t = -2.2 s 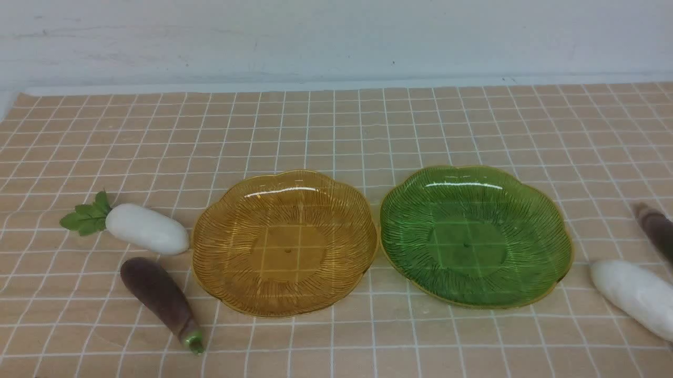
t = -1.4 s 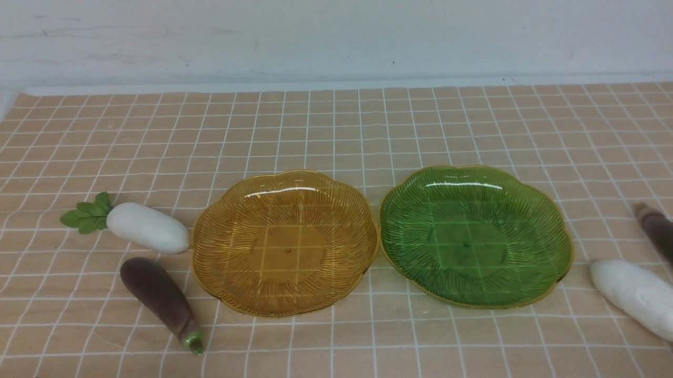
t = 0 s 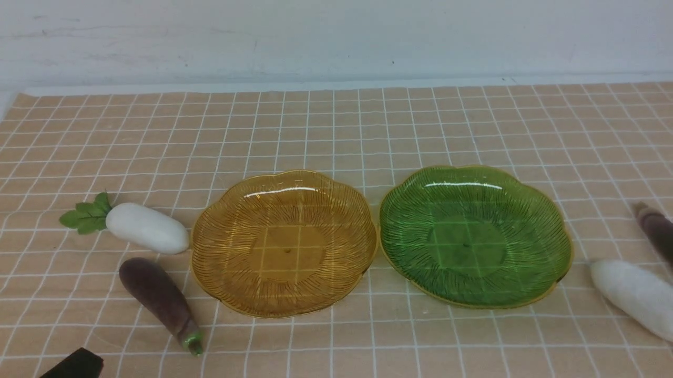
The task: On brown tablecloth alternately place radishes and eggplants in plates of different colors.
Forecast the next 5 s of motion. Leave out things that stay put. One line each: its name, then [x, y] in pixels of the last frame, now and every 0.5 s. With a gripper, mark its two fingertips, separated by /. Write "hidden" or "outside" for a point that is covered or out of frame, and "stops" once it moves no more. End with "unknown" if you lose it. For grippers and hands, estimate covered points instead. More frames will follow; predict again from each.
white radish with dark leaves: [643, 301] [643, 301] [643, 301] [641, 296] [554, 256] [484, 225] [477, 224] stops
dark eggplant with pale stem: [664, 237] [664, 237] [664, 237] hidden hidden [664, 237] [664, 237] [664, 197] [524, 157] [288, 219] [250, 268]
robot's left gripper: [90, 364]/[90, 364] outside outside outside outside outside outside outside outside outside [13, 377]/[53, 361]
robot's right gripper: outside outside [638, 307]/outside [631, 321]/outside [517, 190]/[556, 186] [505, 241]/[548, 233] outside [670, 275]/outside [487, 151]/[513, 155] [288, 242]/[321, 231] [349, 190]/[365, 186]

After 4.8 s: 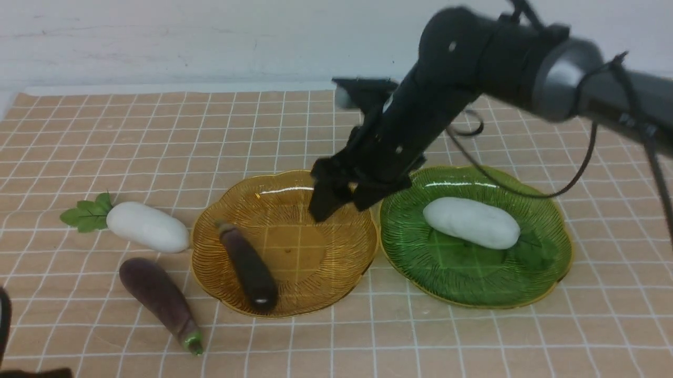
white radish with green leaves: [134, 225] [134, 225] [137, 223] [160, 181] [161, 153] [406, 191] [409, 203] [411, 216] stops
purple eggplant with green stem: [160, 300] [160, 300] [160, 300] [160, 300] [160, 300] [160, 300] [160, 300] [160, 300] [172, 278] [192, 242] [211, 206]
robot's left gripper: outside [50, 271]/[104, 250] [140, 228]/[186, 212] [158, 203]/[189, 200] [155, 175]/[180, 175] [399, 216]/[424, 220] [394, 160]/[427, 167] [163, 151]/[165, 151] [117, 264]/[160, 258] [126, 335]/[177, 329] [197, 221]/[217, 218]
robot's right gripper: [306, 228]/[345, 218] [418, 188]/[419, 188] [486, 222]/[486, 222] [492, 219]/[492, 219] [496, 216]/[496, 216] [658, 165]/[658, 165] outside outside outside outside outside

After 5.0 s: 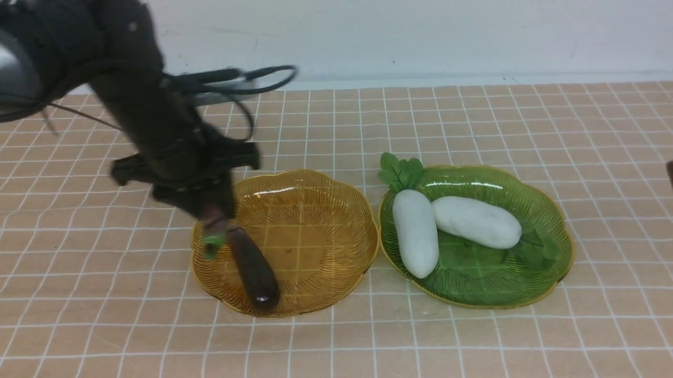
purple eggplant with green stem: [211, 206] [290, 228] [299, 246] [301, 242] stops
robot's left gripper: [197, 221]/[217, 218] [296, 215]/[333, 218] [295, 187]/[296, 187] [289, 171]/[289, 171] [263, 102]/[263, 102] [113, 184]/[113, 184] [91, 263]/[91, 263] [84, 273]/[84, 273] [52, 331]/[52, 331] outside outside

